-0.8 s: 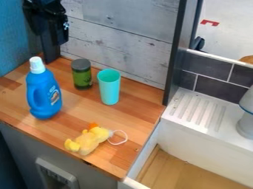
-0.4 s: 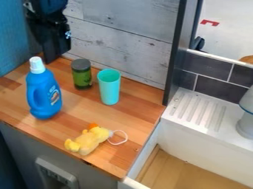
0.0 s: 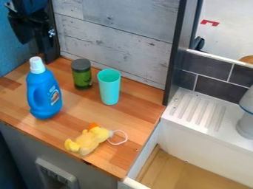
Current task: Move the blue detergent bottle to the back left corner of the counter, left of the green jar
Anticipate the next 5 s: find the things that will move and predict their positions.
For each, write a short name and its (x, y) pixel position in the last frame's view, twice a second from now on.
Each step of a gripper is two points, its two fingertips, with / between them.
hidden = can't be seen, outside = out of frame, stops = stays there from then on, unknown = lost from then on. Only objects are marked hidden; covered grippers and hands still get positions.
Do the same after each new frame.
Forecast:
blue detergent bottle: (43, 91) (43, 91) (43, 91) (44, 91) (42, 90) (29, 57) (30, 41) (35, 56) stops
black robot gripper: (46, 52)/(24, 43) (41, 62)/(20, 53) (39, 70)/(18, 61) (42, 76)/(22, 68) (39, 74)/(26, 70) (24, 40)/(9, 37) (25, 25)/(10, 23) (34, 40)/(20, 38) (36, 40)/(19, 37) (47, 42)/(29, 38) (65, 46)/(46, 39)

